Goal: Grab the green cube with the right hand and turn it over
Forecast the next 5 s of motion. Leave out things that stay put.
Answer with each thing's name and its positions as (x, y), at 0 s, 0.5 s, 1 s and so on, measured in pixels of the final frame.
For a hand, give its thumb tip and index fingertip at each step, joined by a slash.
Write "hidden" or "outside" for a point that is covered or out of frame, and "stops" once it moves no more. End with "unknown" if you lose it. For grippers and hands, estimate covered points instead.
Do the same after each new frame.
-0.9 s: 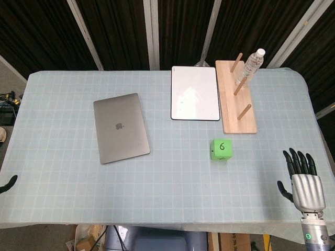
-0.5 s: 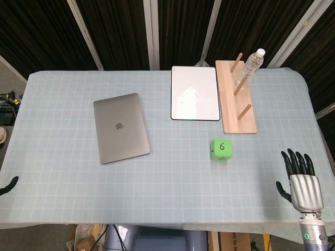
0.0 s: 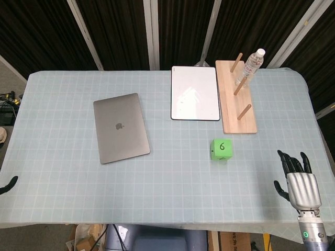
green numbered cube: (221, 150) (221, 150) (221, 150) (221, 150) (221, 150) (220, 150) (217, 149) (211, 151) (207, 152) (204, 156) (203, 161)
right robot hand: (275, 181)/(279, 151) (271, 164)/(266, 139) (262, 158)/(255, 135) (253, 158)/(245, 138) (246, 159)/(238, 141) (240, 159)/(232, 141) (236, 156)/(226, 139) (227, 157)/(217, 140) (218, 156)/(208, 139) (212, 161)/(200, 144) (208, 167)/(197, 151)

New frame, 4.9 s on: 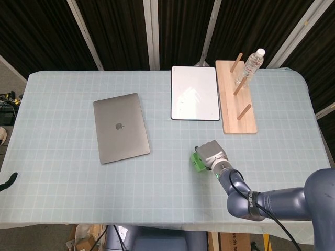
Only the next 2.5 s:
green numbered cube: (202, 160) (207, 166) (211, 171) (213, 173) stops
right robot hand: (208, 165)/(196, 149) (211, 174)/(199, 158) (214, 182)/(200, 166) (213, 187)/(200, 171) (205, 179)/(192, 161) (195, 165)/(182, 145)

